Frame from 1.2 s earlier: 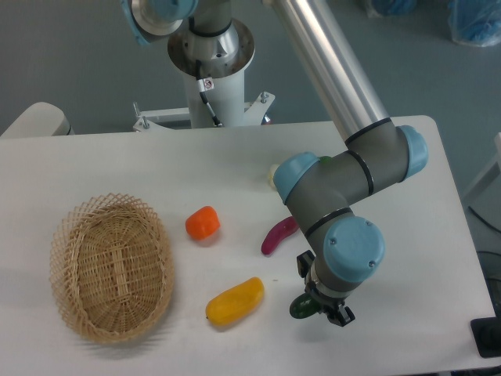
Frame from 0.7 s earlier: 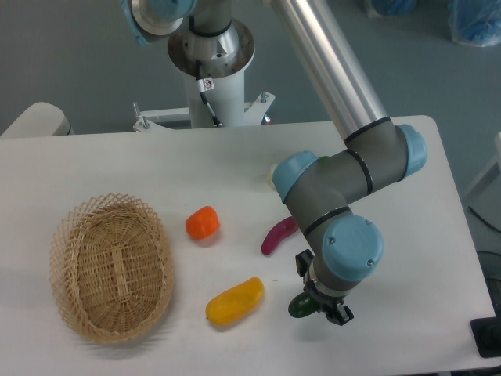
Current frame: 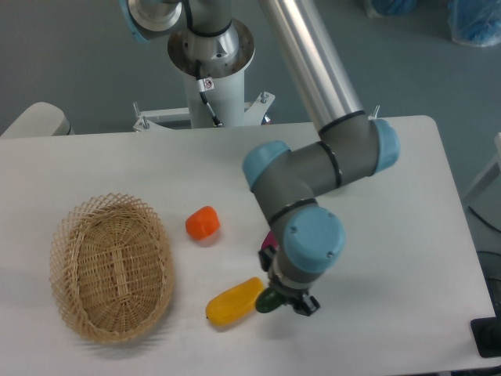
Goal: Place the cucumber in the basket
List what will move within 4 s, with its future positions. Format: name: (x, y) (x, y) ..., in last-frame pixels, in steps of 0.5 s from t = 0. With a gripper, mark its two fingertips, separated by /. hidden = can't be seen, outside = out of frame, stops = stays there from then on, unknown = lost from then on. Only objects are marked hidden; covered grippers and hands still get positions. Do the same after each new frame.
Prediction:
dark green cucumber: (287, 279) (219, 264) (163, 254) (144, 256) (136, 261) (129, 266) stops
gripper: (286, 295)/(283, 291) (215, 280)/(212, 276) (154, 268)/(150, 264) (123, 273)/(114, 264) (126, 291)/(99, 258) (151, 300)/(124, 265) (242, 302)/(216, 265) (316, 310)/(291, 270) (341, 316)/(316, 274)

